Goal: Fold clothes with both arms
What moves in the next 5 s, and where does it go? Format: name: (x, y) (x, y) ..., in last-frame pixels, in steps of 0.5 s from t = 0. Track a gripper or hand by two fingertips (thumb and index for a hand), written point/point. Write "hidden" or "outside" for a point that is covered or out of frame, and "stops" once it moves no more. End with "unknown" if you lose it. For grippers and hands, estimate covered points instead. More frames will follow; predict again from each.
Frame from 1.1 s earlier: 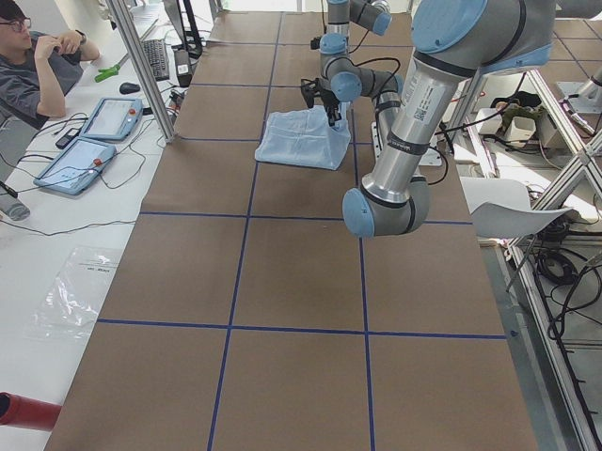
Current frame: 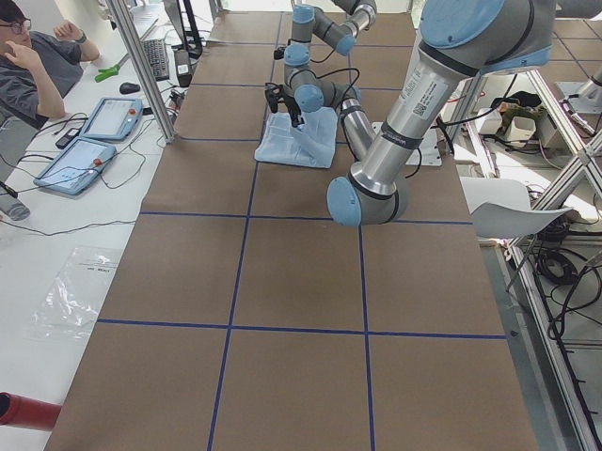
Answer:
hand on the right: (56, 37)/(54, 29) (57, 37)/(54, 30) (58, 37)/(55, 31) (60, 39)/(59, 33) (62, 41)/(61, 35) (63, 41)/(61, 35) (64, 41)/(62, 36) (65, 44)/(64, 38) (67, 46)/(67, 40) stops
robot's left gripper: (295, 127)/(295, 127) (281, 135)/(281, 135) (270, 139)/(270, 138) (268, 140)/(268, 140) (264, 148)/(258, 132) (253, 162)/(248, 143) (240, 191)/(240, 170) (217, 237)/(226, 214) (213, 292)/(231, 267) (230, 325)/(247, 296) (251, 329)/(263, 298)
robot's right gripper: (297, 101)/(297, 101) (286, 109)/(286, 109) (276, 115)/(276, 115) (272, 117)/(275, 116) (266, 118)/(277, 114) (271, 119)/(281, 114) (270, 103)/(273, 93) (269, 66)/(267, 55) (283, 41)/(279, 32) (290, 28)/(287, 20) (293, 27)/(291, 19)

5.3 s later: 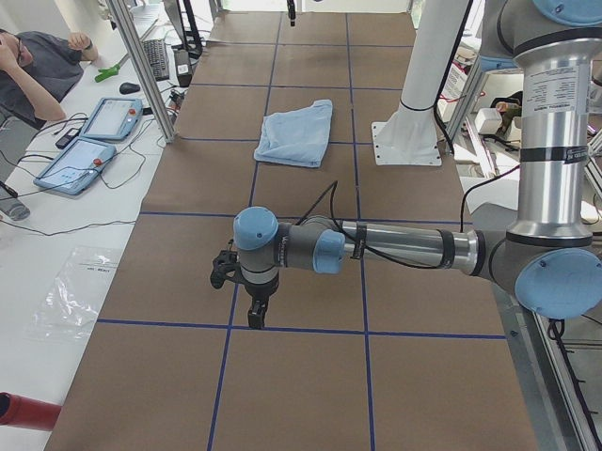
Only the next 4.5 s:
hand on the right: (70, 46)/(70, 40) (76, 52)/(80, 50) (83, 58)/(90, 59) (89, 62)/(100, 65) (96, 65)/(110, 70) (102, 68)/(117, 74) (102, 67)/(117, 74) stops
robot's right gripper: (294, 27)/(292, 19) (296, 24)/(295, 17) (297, 14)/(298, 8) (301, 12)/(301, 5) stops

